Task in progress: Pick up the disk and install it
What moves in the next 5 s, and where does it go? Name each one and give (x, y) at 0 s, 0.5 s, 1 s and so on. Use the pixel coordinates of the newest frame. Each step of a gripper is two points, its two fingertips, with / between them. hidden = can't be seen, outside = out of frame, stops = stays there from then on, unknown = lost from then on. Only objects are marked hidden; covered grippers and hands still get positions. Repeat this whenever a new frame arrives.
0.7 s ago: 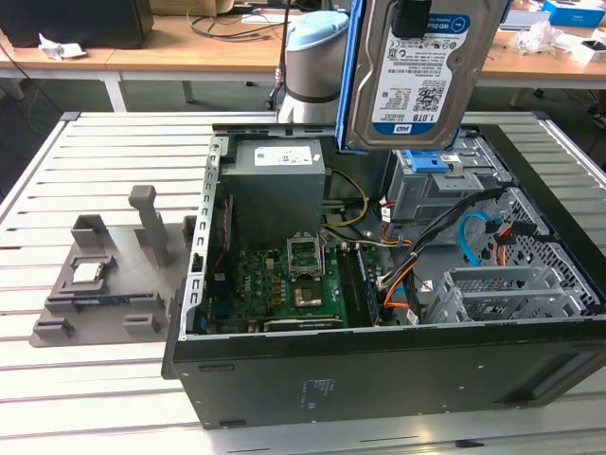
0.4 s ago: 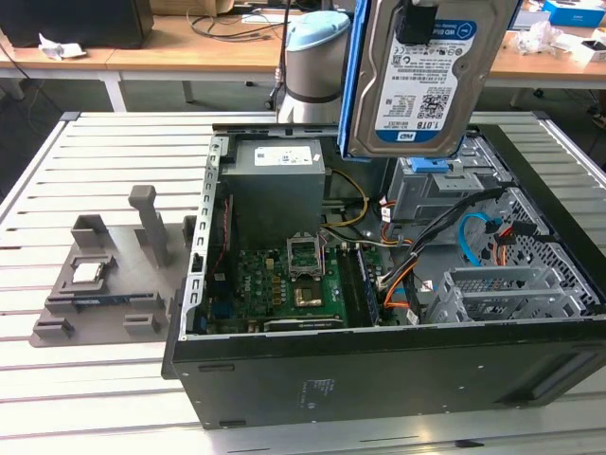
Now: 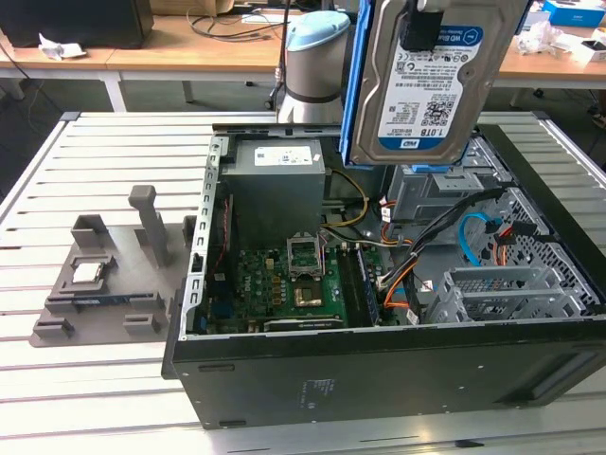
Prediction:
hard disk in blue caddy: (419, 54) (424, 61) (429, 67) (433, 72) (437, 77) (442, 82) (449, 90) (456, 98) (461, 106) stops
gripper: (421, 36)/(432, 51) (426, 42)/(438, 57) (430, 47)/(442, 63) (434, 51)/(447, 68) (439, 56)/(453, 74) (445, 62)/(459, 80) (450, 67)/(465, 87) (457, 75)/(472, 96) (463, 82)/(480, 104) stops

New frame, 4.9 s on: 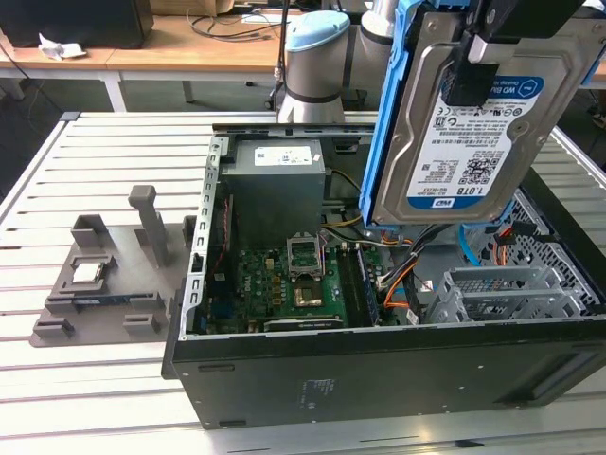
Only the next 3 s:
hard disk in blue caddy: (462, 107) (463, 105) (464, 104) (466, 102) (480, 105) (496, 110) (509, 116)
gripper: (464, 82)/(481, 104) (460, 77)/(476, 100) (460, 77)/(476, 100) (463, 77)/(479, 99) (484, 78)/(502, 101) (496, 86)/(514, 108) (508, 92)/(527, 115)

